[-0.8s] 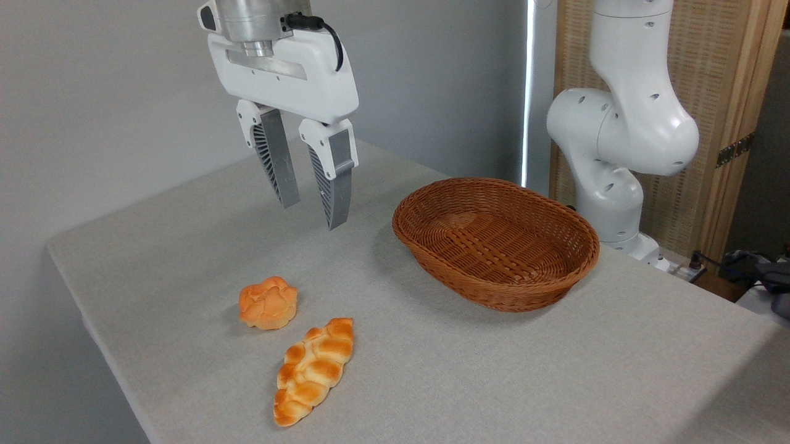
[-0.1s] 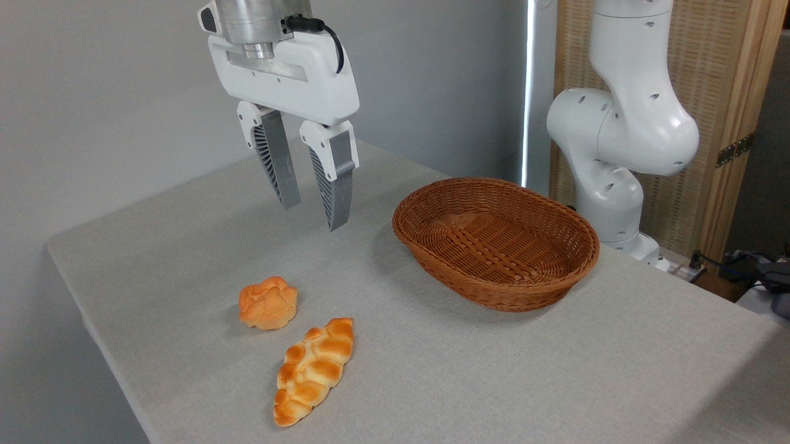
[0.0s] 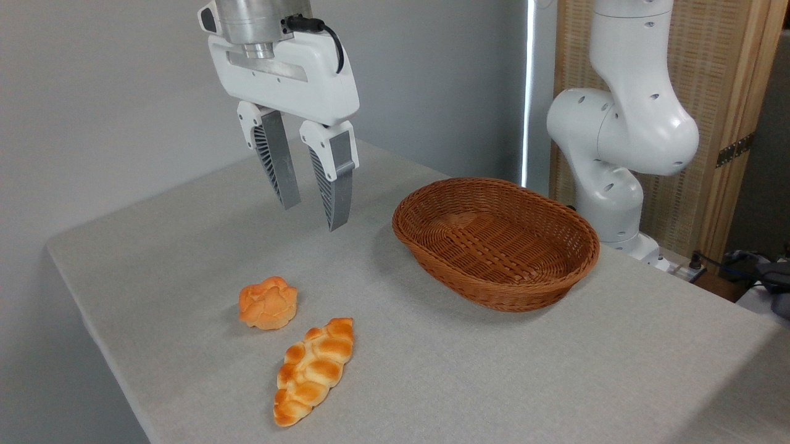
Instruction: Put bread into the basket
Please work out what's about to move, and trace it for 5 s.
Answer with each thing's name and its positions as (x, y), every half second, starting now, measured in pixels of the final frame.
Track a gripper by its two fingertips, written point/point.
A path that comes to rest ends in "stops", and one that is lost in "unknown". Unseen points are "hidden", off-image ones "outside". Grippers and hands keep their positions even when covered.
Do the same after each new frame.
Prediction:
round knotted bread roll: (268, 303) (268, 303) (268, 303) (268, 305) (269, 307) (269, 308) (269, 307) (270, 300) (282, 277) (347, 215) (412, 193)
robot gripper: (291, 206)/(338, 227) (286, 203)/(332, 226) (248, 226)/(279, 254) (253, 257)/(278, 284) (257, 287)/(277, 314) (261, 302)/(275, 323) (265, 307)/(273, 318) (267, 301)/(272, 308) (280, 278)/(285, 285) (344, 216)/(352, 222) (411, 196)/(417, 201)

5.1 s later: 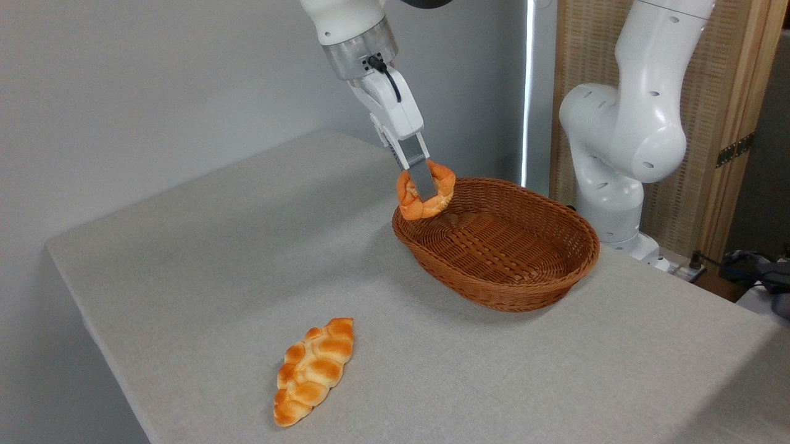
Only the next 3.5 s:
round knotted bread roll: (425, 190) (444, 196) (448, 198) (450, 200) (452, 201) (497, 222) (486, 217) (486, 217)
robot gripper: (423, 194)/(430, 199) (444, 200)/(448, 205) (448, 201)/(452, 207) (450, 202)/(454, 208) (452, 200)/(457, 210) (447, 190)/(458, 212) (419, 182)/(436, 204) (352, 169)/(381, 192)

